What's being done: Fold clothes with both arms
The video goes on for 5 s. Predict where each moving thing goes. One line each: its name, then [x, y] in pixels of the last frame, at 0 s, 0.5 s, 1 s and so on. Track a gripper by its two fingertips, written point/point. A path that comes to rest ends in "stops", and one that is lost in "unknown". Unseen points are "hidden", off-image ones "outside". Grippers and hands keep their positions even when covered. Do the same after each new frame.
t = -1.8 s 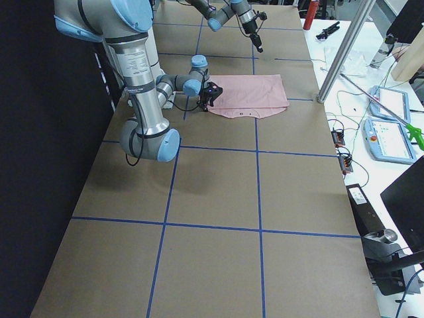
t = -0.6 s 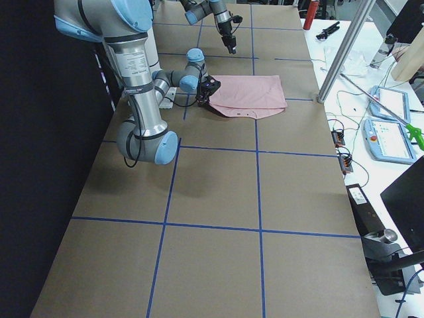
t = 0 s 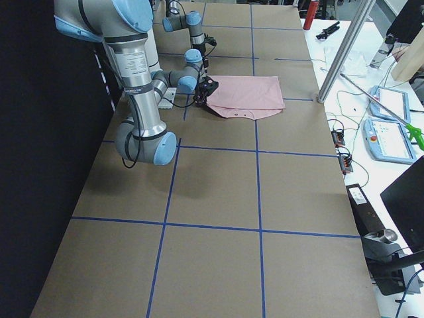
robot's left gripper: [203, 71]/[206, 73] [196, 74]/[199, 77] [200, 74]/[203, 77] [200, 76]/[203, 78] [201, 77]/[201, 78] [201, 75]/[201, 75] [204, 62]/[204, 62] [240, 63]/[240, 63] [253, 67]/[253, 67] [260, 73]/[261, 73] [276, 62]/[278, 64]
robot's right gripper: [206, 103]/[205, 103] [205, 102]/[205, 103] [205, 102]/[205, 102] [206, 101]/[205, 102] [206, 101]/[205, 101] [205, 100]/[204, 101] [200, 91]/[200, 92] [233, 91]/[232, 92] [249, 96]/[248, 97] [261, 102]/[261, 103] [288, 109]/[282, 117]

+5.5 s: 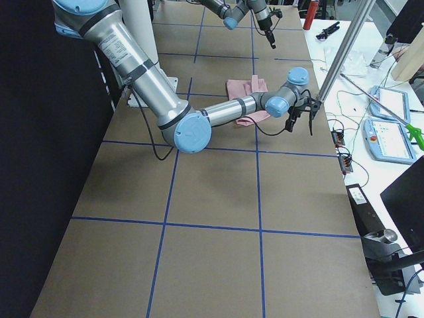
robot's left gripper: [272, 46]/[274, 48] [267, 15]/[266, 17] outside outside outside stops
robot's right gripper: [298, 119]/[291, 133] [304, 154]/[304, 173] [270, 185]/[273, 207] [254, 191]/[257, 214] [252, 191]/[254, 212] [248, 194]/[250, 216] [248, 194]/[249, 216] [248, 193]/[250, 215] [248, 192]/[250, 214] [248, 190]/[250, 212] [247, 188]/[250, 210]

